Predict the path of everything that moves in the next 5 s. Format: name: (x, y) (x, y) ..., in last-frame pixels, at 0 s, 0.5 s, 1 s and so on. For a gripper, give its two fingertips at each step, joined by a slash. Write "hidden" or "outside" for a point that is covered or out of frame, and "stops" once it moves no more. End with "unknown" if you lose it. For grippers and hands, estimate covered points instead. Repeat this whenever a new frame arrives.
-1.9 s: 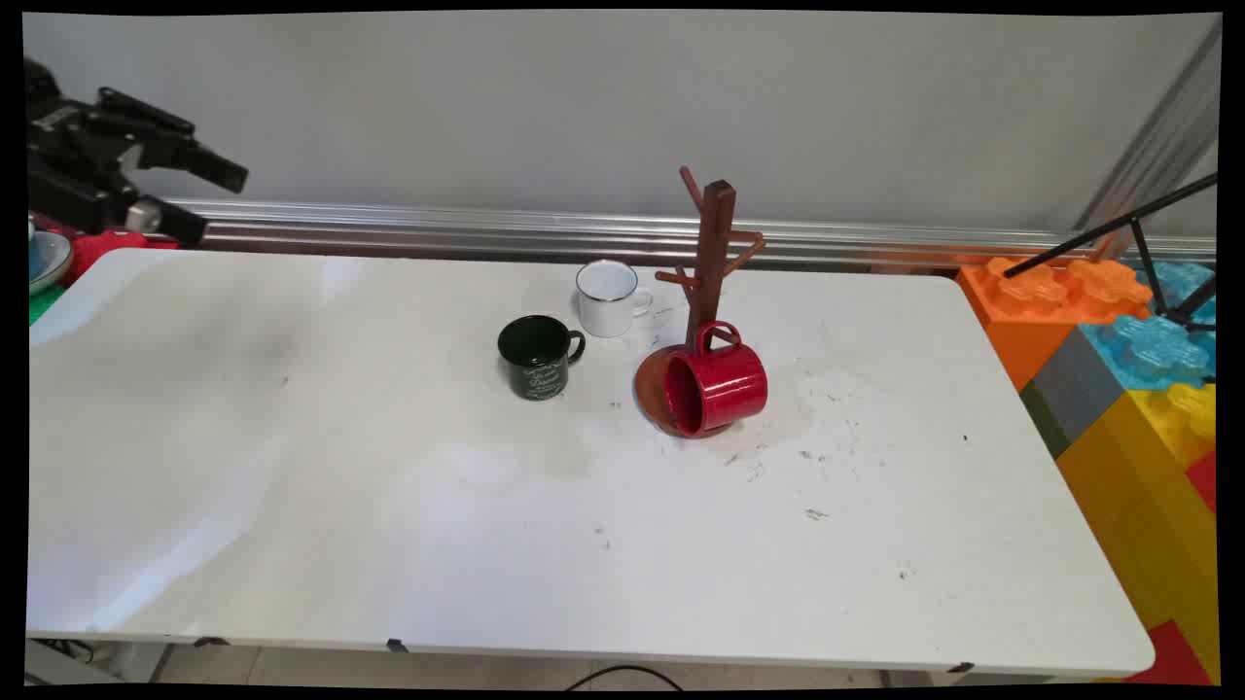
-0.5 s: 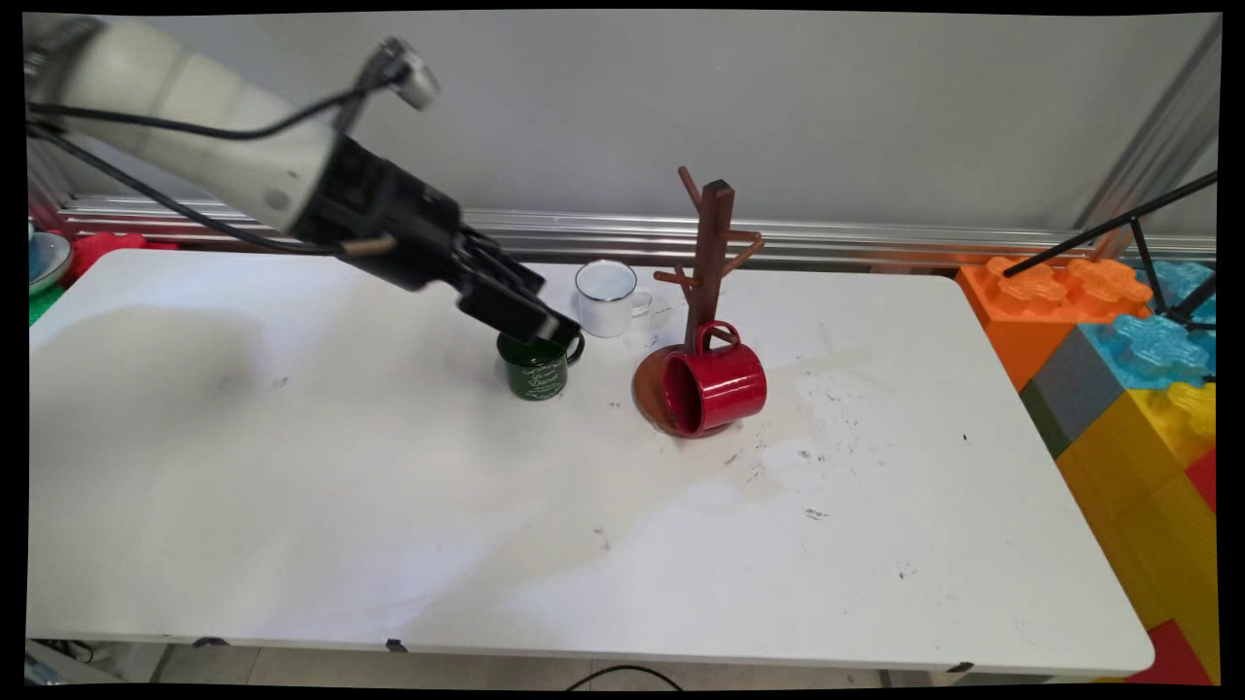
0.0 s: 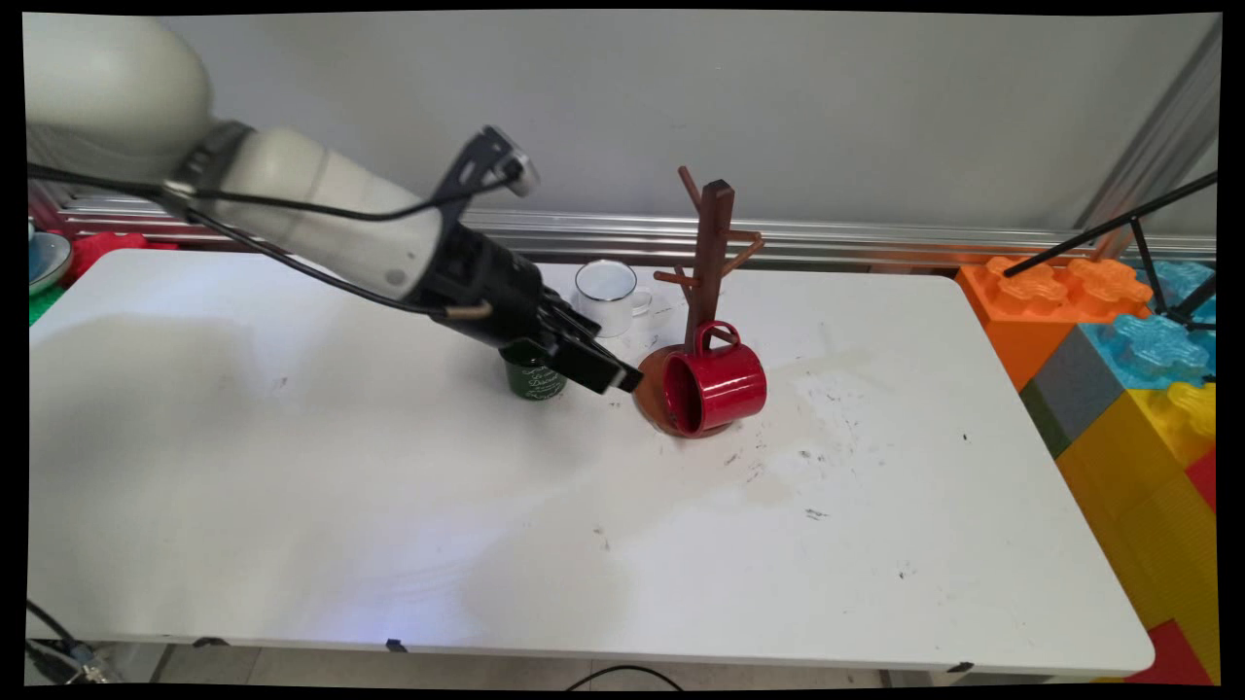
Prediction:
red mug: (716, 383) (716, 383) (716, 382) (716, 380) (716, 378) (717, 379) (717, 380) (720, 380) (727, 380) (737, 381) (748, 389)
black robot gripper: (636, 383)/(595, 331) (671, 409)/(630, 361) (698, 425)/(661, 383) (720, 432)/(689, 392) (738, 426)/(709, 389) (742, 419)/(719, 390) (746, 413)/(729, 390) (750, 408)/(738, 393) (756, 408)/(748, 397) (768, 408)/(760, 397) (777, 415)/(769, 403)

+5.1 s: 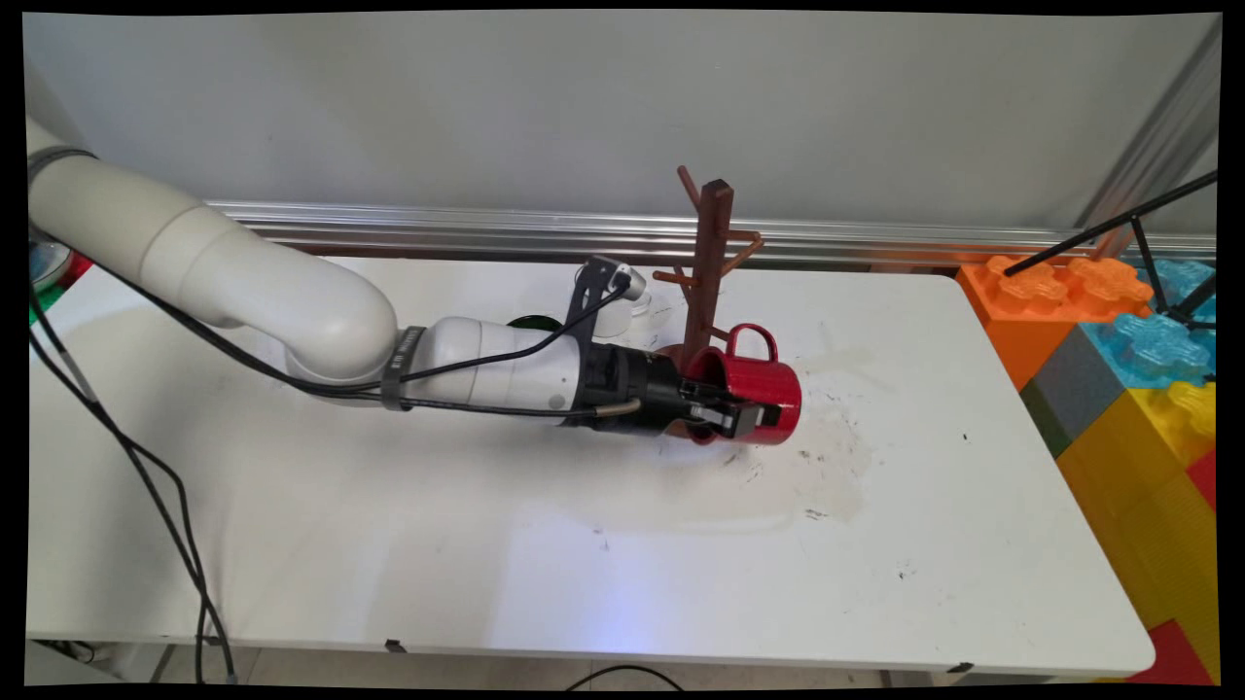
red mug: (749, 391) (731, 404) (695, 396) (653, 378) (611, 368) (554, 375) (551, 395) (550, 415) (564, 430) (577, 439) (581, 451)
black robot gripper: (778, 416)/(770, 404) (760, 436)/(754, 423) (723, 434)/(719, 420) (672, 422)/(670, 408) (619, 417)/(619, 404) (550, 425)/(554, 413) (544, 444)/(548, 432) (540, 461)/(544, 450) (553, 471)/(557, 460) (563, 480)/(567, 468) (567, 492)/(571, 477)

